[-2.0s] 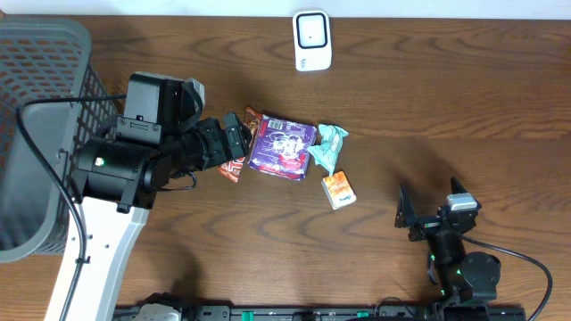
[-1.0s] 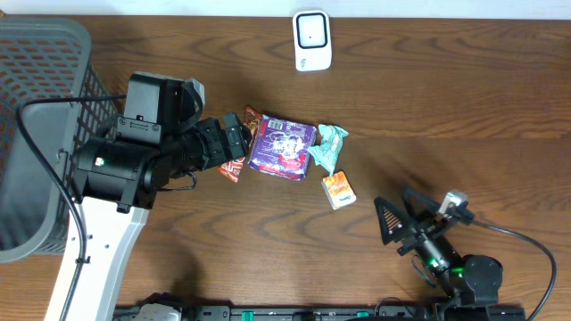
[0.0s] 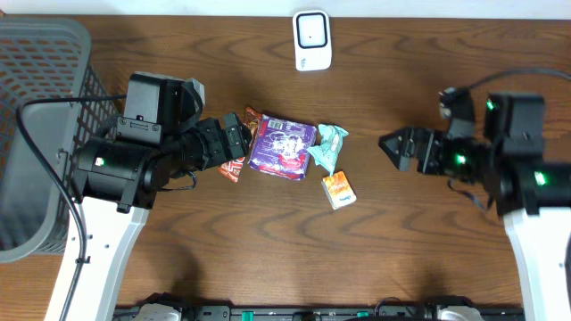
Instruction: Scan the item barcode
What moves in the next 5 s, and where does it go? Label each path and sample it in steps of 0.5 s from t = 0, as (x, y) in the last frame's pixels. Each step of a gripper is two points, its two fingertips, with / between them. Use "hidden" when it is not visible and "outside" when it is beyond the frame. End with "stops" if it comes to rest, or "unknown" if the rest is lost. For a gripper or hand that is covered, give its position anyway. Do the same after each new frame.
small orange tissue pack: (339, 190) (339, 190) (339, 190) (339, 190) (344, 182) (351, 173) (360, 178) (377, 193) (376, 193) (370, 194) (360, 191)
robot's right gripper: (380, 141)/(418, 146) (334, 186)/(360, 180) (329, 198)/(350, 190) (331, 195)/(342, 191) (341, 191)/(341, 191) (353, 172)/(353, 172) (358, 184)/(358, 184) (411, 181)/(416, 185) (379, 178)/(413, 189) (371, 193)/(385, 198) (365, 192)/(365, 192)

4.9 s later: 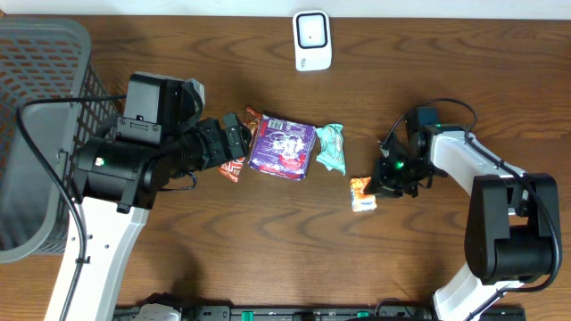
small orange tissue pack: (363, 194) (350, 178) (371, 107) (353, 40) (333, 19) hidden hidden hidden (512, 105) stops
robot's right gripper: (368, 193)/(368, 193) (353, 174)/(353, 174) (371, 137)/(371, 137) (354, 30)/(354, 30) (324, 27)/(324, 27) (433, 42)/(433, 42) (500, 97)/(542, 109) (442, 69)/(469, 91) (343, 115)/(384, 112) (325, 140)/(364, 139) (332, 147)/(358, 149)

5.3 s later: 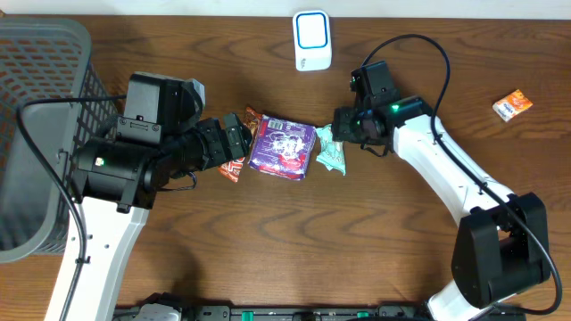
small orange tissue pack: (512, 105) (512, 105) (512, 105) (512, 105) (512, 105) (512, 105) (524, 109) (539, 113) stops
teal wrapped packet: (331, 148) (330, 149) (334, 116) (340, 59) (325, 33) (318, 14) (397, 47) (497, 93) (517, 103) stops
robot's right gripper: (333, 129)/(356, 132) (327, 142)/(353, 145) (335, 153)/(335, 153) (341, 86)/(341, 86) (329, 46)/(329, 46) (320, 21)/(320, 21) (448, 58)/(448, 58) (460, 76)/(500, 91) (354, 82)/(386, 96) (278, 143)/(313, 144) (283, 148)/(324, 147)

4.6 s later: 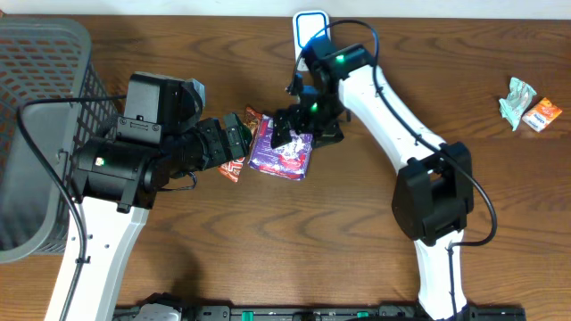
purple and pink square package: (283, 147) (283, 147) (283, 147) (283, 147) (286, 147) (320, 119) (384, 132) (368, 126) (350, 119) (328, 111) (329, 111)
robot's right gripper: (274, 146)/(310, 147) (288, 146)/(329, 145) (298, 147)/(339, 145) (291, 148)/(315, 147) (304, 156)/(304, 156) (345, 125)/(345, 125) (404, 133)/(404, 133) (356, 153)/(372, 148) (313, 105)/(357, 100) (356, 96)/(392, 105) (336, 114)/(354, 121)

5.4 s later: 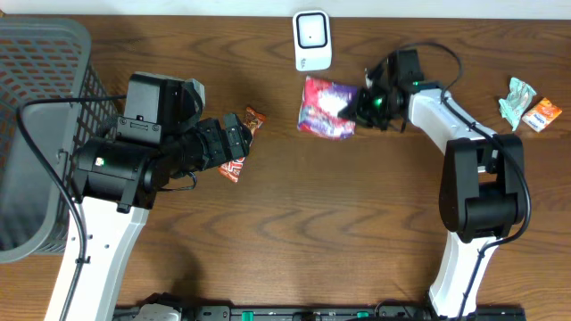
purple and pink square package: (329, 108) (318, 38) (372, 33) (457, 65) (496, 91) stops
red-orange candy bar: (242, 144) (242, 144) (242, 144) (242, 144) (242, 144) (242, 144) (242, 144) (242, 144) (242, 144) (243, 144) (272, 144)
robot's right gripper: (341, 110)/(341, 110) (336, 30)/(336, 31) (352, 38)/(353, 39) (499, 75)/(501, 77) (483, 79)/(514, 105) (369, 84)/(398, 97) (278, 110)/(314, 110) (243, 117)/(281, 114) (231, 120)/(257, 124) (234, 138)/(251, 142) (280, 148)/(280, 148)

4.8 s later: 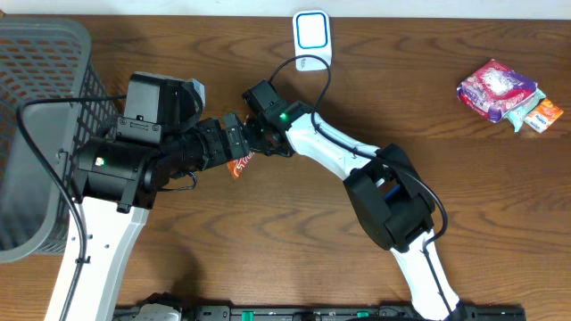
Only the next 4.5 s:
teal wrapped packet: (523, 107) (523, 107) (523, 107) (523, 107) (523, 107) (523, 107) (523, 107) hidden hidden (536, 110)
red-orange candy bar: (247, 144) (309, 144) (312, 144) (315, 139) (314, 58) (344, 60) (429, 81) (494, 102) (501, 105) (508, 108)
robot's right gripper: (256, 146)/(256, 146) (322, 141)/(322, 141) (304, 140)/(337, 143) (314, 136)/(314, 136) (314, 50)/(314, 50) (330, 53)/(330, 53) (453, 74)/(453, 74) (511, 100)/(515, 101) (506, 97)/(549, 115) (531, 65)/outside

